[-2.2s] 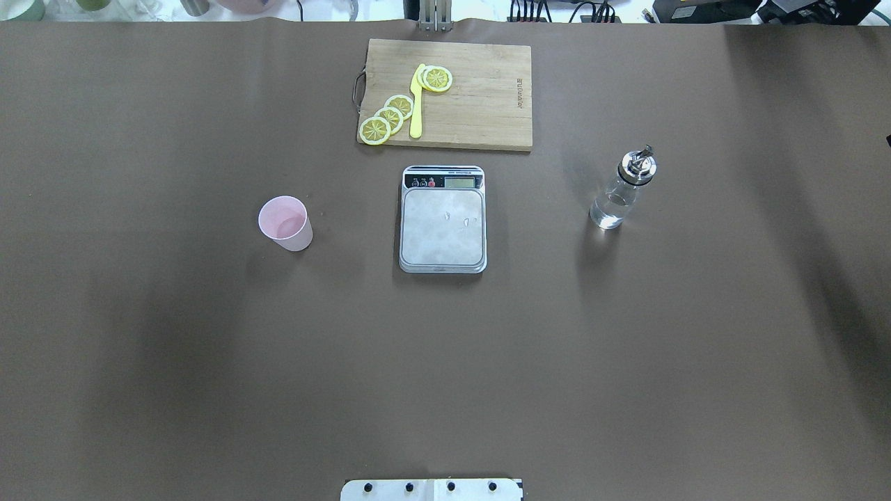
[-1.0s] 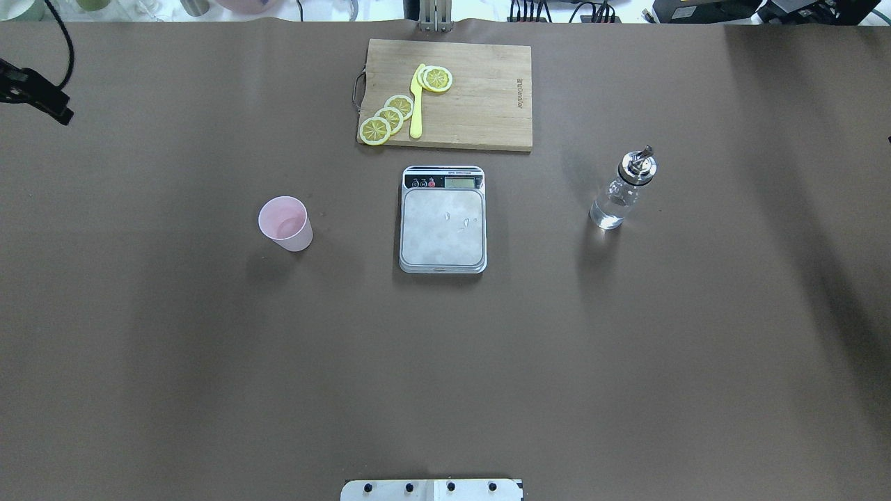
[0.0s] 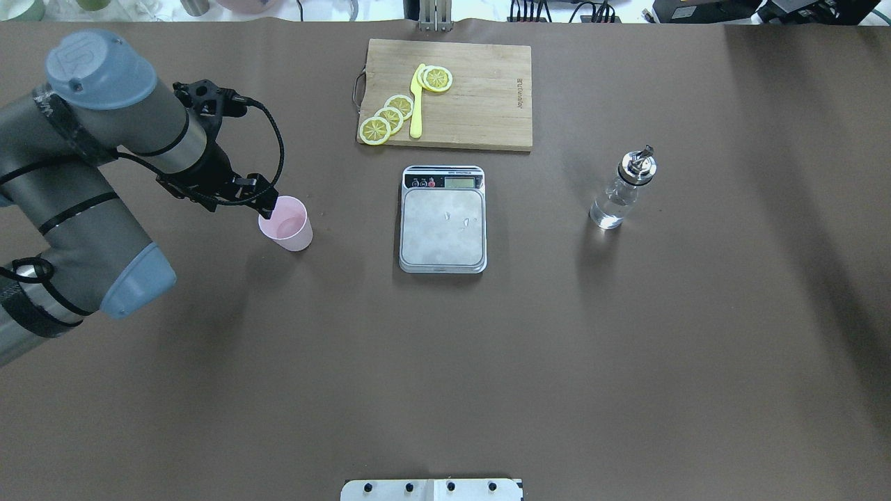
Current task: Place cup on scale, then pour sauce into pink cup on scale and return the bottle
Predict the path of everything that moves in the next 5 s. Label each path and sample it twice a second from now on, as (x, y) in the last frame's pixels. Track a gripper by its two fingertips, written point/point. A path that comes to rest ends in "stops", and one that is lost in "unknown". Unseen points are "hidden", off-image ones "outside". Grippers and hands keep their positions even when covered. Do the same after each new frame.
pink plastic cup: (285, 224) (285, 224) (285, 224) (285, 224) (285, 224) (289, 222) (300, 216) (344, 195) (385, 189) (427, 183) (439, 195)
robot's left gripper: (216, 206)/(267, 213) (235, 216)/(277, 221) (238, 217)/(278, 221) (245, 216)/(281, 219) (252, 216)/(281, 217) (264, 217)/(275, 217) (276, 212)/(278, 212) (320, 195)/(321, 194) (373, 179)/(374, 178) (408, 184)/(410, 183) (407, 189)/(408, 188)
robot's right gripper: outside outside outside outside outside outside outside outside (874, 126)/outside (820, 138)/(866, 122) (779, 153)/(821, 131)

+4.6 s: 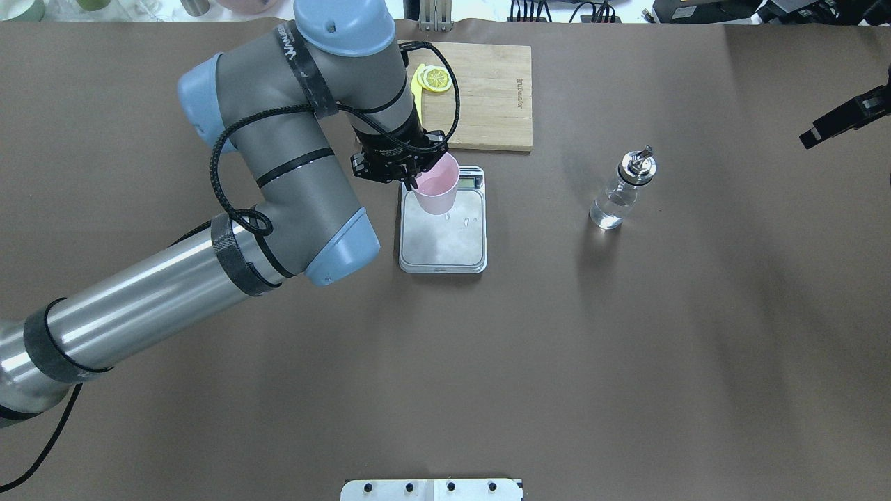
pink plastic cup: (436, 182) (440, 198) (444, 210) stops
robot's left gripper: (409, 183)/(410, 183) (409, 195)/(411, 195) (419, 209)/(420, 209) (420, 209)/(423, 209) (407, 208)/(432, 205) (362, 188)/(410, 183) (295, 156)/(344, 153) (258, 141)/(306, 139) (252, 140)/(300, 139) stops
robot's right gripper: (807, 142)/(852, 124) (776, 154)/(818, 131) (765, 162)/(804, 137) (752, 169)/(787, 141) (749, 171)/(783, 143) (749, 180)/(782, 150) (746, 185)/(781, 154) (746, 193)/(787, 162) (712, 219)/(753, 189) (672, 239)/(714, 211) (630, 244)/(671, 216)

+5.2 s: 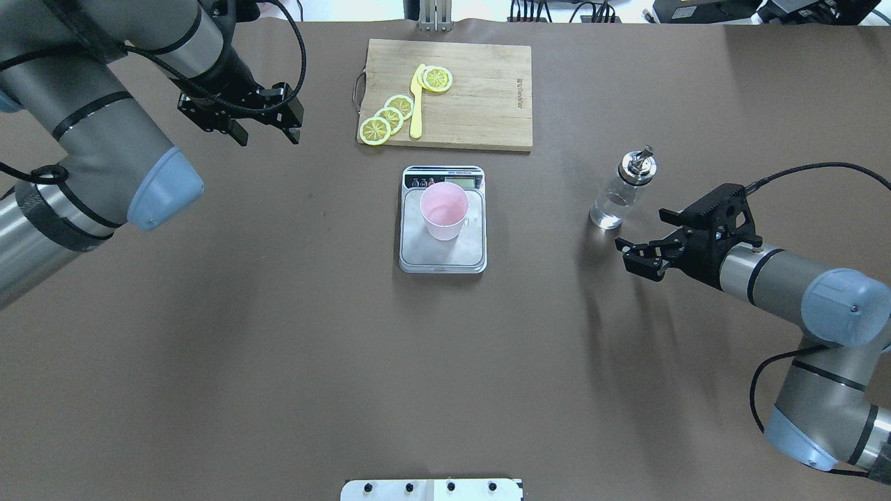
robot's right gripper: (619, 242)/(659, 215) (614, 239)/(655, 211) (621, 233)/(662, 207) (614, 228)/(652, 203) (608, 218)/(647, 194) (602, 211)/(640, 188) (599, 207)/(637, 183) (601, 204)/(639, 181) (601, 204)/(639, 182) (590, 200)/(628, 178) (587, 195)/(621, 175)

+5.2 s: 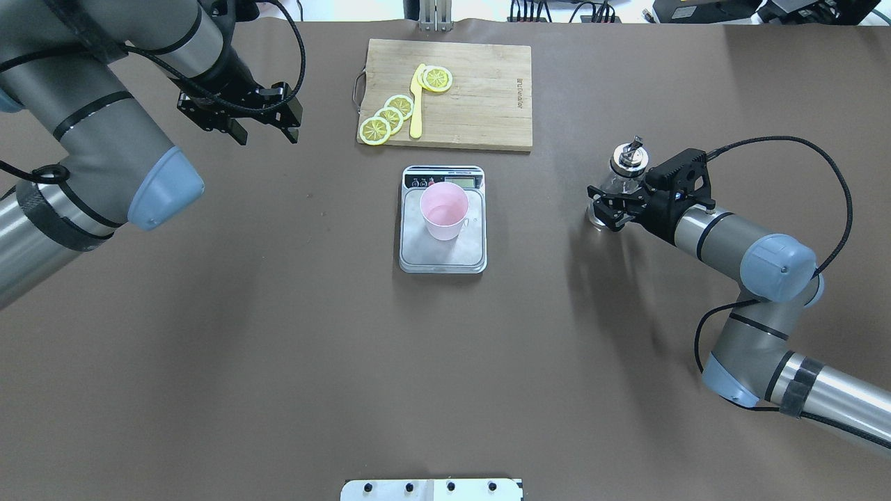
clear bottle with metal spout: (617, 186) (624, 170) (627, 144) (597, 139) (564, 148) (557, 160) (560, 168) (550, 169) (543, 169) (540, 166) (553, 159)
robot's left gripper: (247, 139)/(293, 138) (247, 139)/(294, 137) (233, 131)/(279, 130) (150, 117)/(196, 123) (55, 118)/(100, 129) (4, 139)/(47, 154) outside/(22, 171) outside/(14, 179) outside/(10, 180) stops
robot's right gripper: (588, 191)/(618, 173) (592, 178)/(620, 162) (598, 150)/(629, 133) (592, 149)/(624, 125) (549, 159)/(580, 132) (546, 175)/(572, 142) (548, 186)/(569, 150) (542, 184)/(560, 149) (534, 180)/(548, 145) (543, 178)/(555, 143) (557, 170)/(566, 135)

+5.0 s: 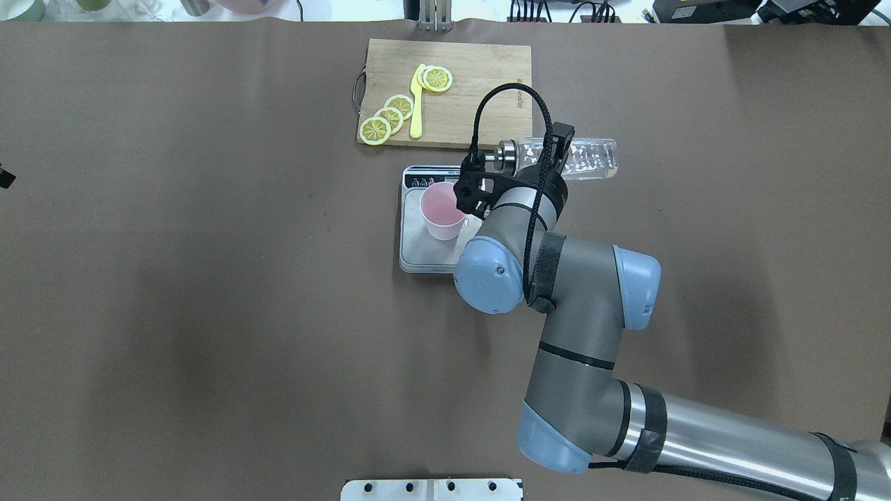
clear bottle with metal spout: (554, 159) (550, 160) (548, 162) (550, 163) (549, 163) (549, 163) (549, 162) (551, 159) (553, 156) (572, 158) (601, 161)
robot's left gripper: outside/(7, 183) outside/(6, 183) outside/(1, 186) outside/(1, 188) outside outside outside outside outside outside outside
robot's right gripper: (557, 170)/(566, 135) (552, 167)/(559, 132) (551, 171)/(556, 135) (553, 172)/(557, 136) (554, 169)/(558, 133) (559, 161)/(564, 123) (547, 174)/(558, 137) (522, 176)/(544, 141) (532, 165)/(565, 134) (555, 176)/(592, 153) (584, 167)/(622, 148)

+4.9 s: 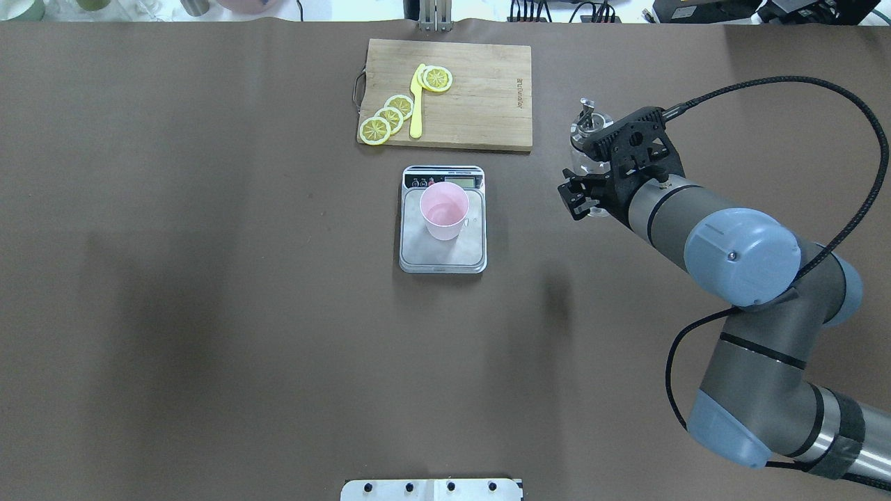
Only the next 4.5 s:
clear bottle with metal spout: (593, 163) (629, 157) (635, 171) (636, 189) (638, 205) (639, 215) (641, 224) (642, 232) stops
robot's right gripper: (577, 169)/(615, 150) (597, 162)/(635, 147) (611, 176)/(645, 163) (617, 187)/(650, 176) (607, 208)/(641, 197) (610, 221)/(642, 209) (613, 227)/(646, 215) (612, 229)/(644, 217) (605, 231)/(645, 216) (612, 238)/(658, 219)

